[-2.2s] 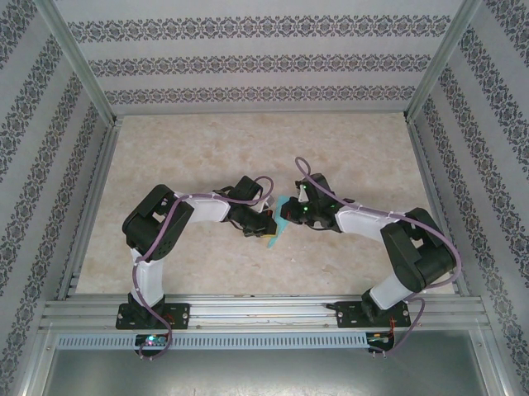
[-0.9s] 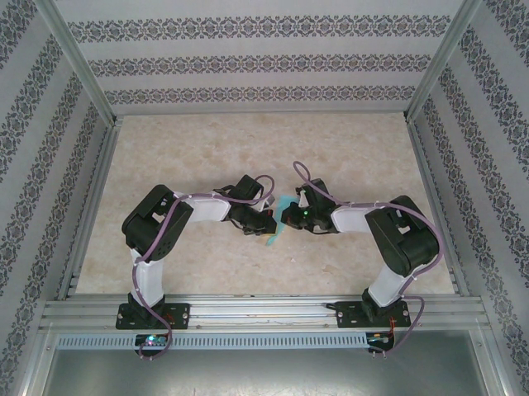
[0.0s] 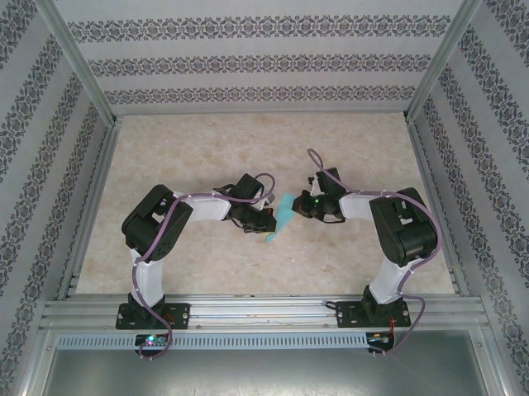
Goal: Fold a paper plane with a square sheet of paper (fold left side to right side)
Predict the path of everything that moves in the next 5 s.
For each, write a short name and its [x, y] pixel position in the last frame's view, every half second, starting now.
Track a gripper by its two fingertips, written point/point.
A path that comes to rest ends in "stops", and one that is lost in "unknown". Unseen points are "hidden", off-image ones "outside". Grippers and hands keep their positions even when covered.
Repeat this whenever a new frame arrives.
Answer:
robot's left gripper: [274, 232]/[274, 232] [274, 231]/[274, 231] [274, 231]/[274, 231] [274, 231]/[274, 231] [274, 231]/[274, 231] [274, 229]/[274, 229] [273, 235]/[273, 235] [273, 238]/[273, 238] [273, 238]/[273, 238] [273, 240]/[273, 240] [264, 247]/[264, 247]
robot's right gripper: [294, 208]/[294, 208] [302, 202]/[302, 202] [316, 191]/[317, 191] [286, 207]/[287, 207] [281, 217]/[281, 217] stops

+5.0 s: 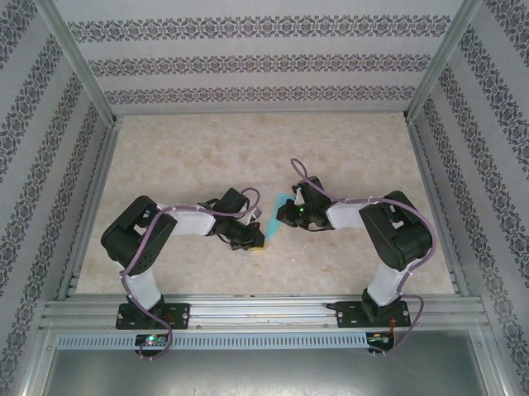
robot's left gripper: [264, 247]/[264, 247] [273, 232]/[273, 232] [277, 230]/[277, 230] [276, 232]/[276, 232] [264, 245]/[264, 245] [256, 247]/[256, 247] [270, 227]/[270, 227] stops
robot's right gripper: [278, 218]/[279, 219] [278, 219]/[278, 219] [277, 219]/[278, 219] [277, 219]/[278, 219] [275, 218]/[275, 218] [274, 214]/[274, 214] [274, 213]/[274, 214] [274, 213]/[275, 213] [278, 204]/[279, 204] [282, 206]/[283, 206] [294, 196]/[294, 196]

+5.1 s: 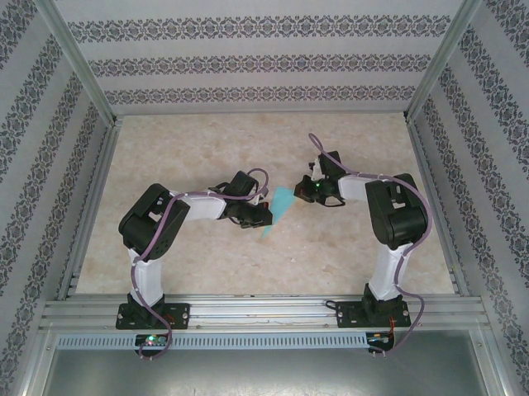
light blue folded paper: [279, 205] [280, 204] [279, 205] [277, 207] [274, 207] [276, 207] [280, 201] [272, 193] [253, 203] stops
robot's left gripper: [271, 224]/[271, 224] [271, 225]/[271, 225] [272, 226]/[273, 226] [247, 208]/[251, 206] [217, 210]/[223, 207] [213, 212]/[220, 210] [204, 209]/[213, 206] [190, 199]/[203, 195] stops
robot's right gripper: [296, 194]/[296, 194] [307, 185]/[307, 186] [310, 182]/[319, 186] [287, 200]/[304, 201] [264, 204]/[282, 202] [273, 207]/[282, 206] [285, 201]/[286, 201] [288, 187]/[289, 187] [255, 202]/[255, 202] [258, 207]/[259, 207] [261, 206]/[261, 207]

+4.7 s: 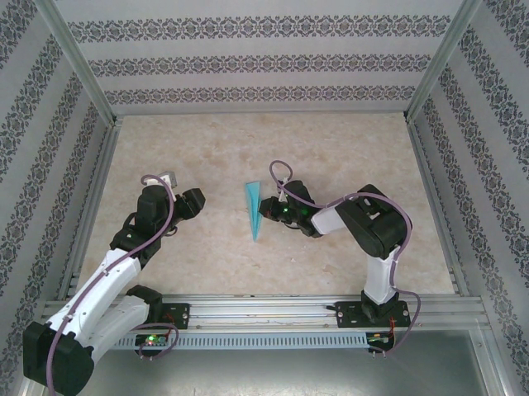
robot's left gripper: [187, 198]/[200, 193] [194, 203]/[207, 198] [221, 213]/[231, 207] [232, 211]/[240, 205] [238, 211]/[245, 206] [240, 211]/[246, 207] stops
robot's right gripper: [260, 207]/[260, 207] [262, 208]/[262, 208] [261, 209]/[261, 209] [259, 208]/[259, 208] [259, 208]/[259, 208] [258, 206]/[263, 207] [259, 201]/[270, 202] [249, 216]/[264, 215] [248, 219]/[260, 218] [251, 222]/[257, 221] [251, 225]/[255, 224]

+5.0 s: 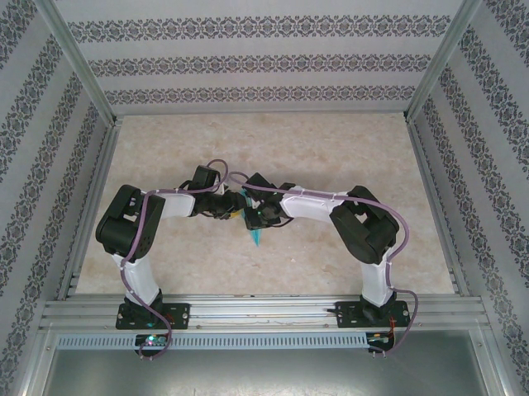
light blue folded paper: [251, 213] [250, 210] [268, 168] [270, 167] [272, 171] stops
robot's left gripper: [243, 211]/[248, 207] [231, 195]/[238, 191] [187, 186]/[204, 183] [176, 193]/[198, 190] [177, 195]/[202, 191] [177, 196]/[203, 193] [177, 195]/[203, 192] [174, 196]/[201, 193] [173, 197]/[200, 193] [172, 197]/[200, 193] [161, 194]/[189, 188]
robot's right gripper: [251, 225]/[255, 224] [253, 221]/[253, 221] [270, 179]/[271, 179] [274, 178]/[274, 178] [274, 181]/[275, 181] [274, 183]/[275, 183] [271, 183]/[278, 183] [270, 183]/[280, 183] [270, 181]/[280, 180] [272, 178]/[286, 177] [286, 176]/[311, 174]

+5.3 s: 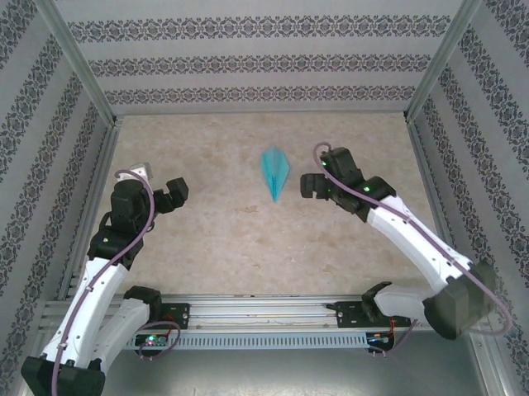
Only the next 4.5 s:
robot's left gripper: [151, 189]/[180, 182] [148, 189]/[178, 180] [149, 188]/[178, 179] [147, 188]/[177, 179] [146, 188]/[176, 178] [147, 188]/[176, 178] [140, 195]/[171, 188] [137, 201]/[168, 195] [143, 196]/[173, 192] [154, 188]/[183, 187]
robot's right gripper: [308, 183]/[340, 182] [352, 188]/[382, 195] [350, 190]/[378, 195] [343, 181]/[371, 182] [339, 183]/[366, 182] [342, 177]/[370, 177] stops

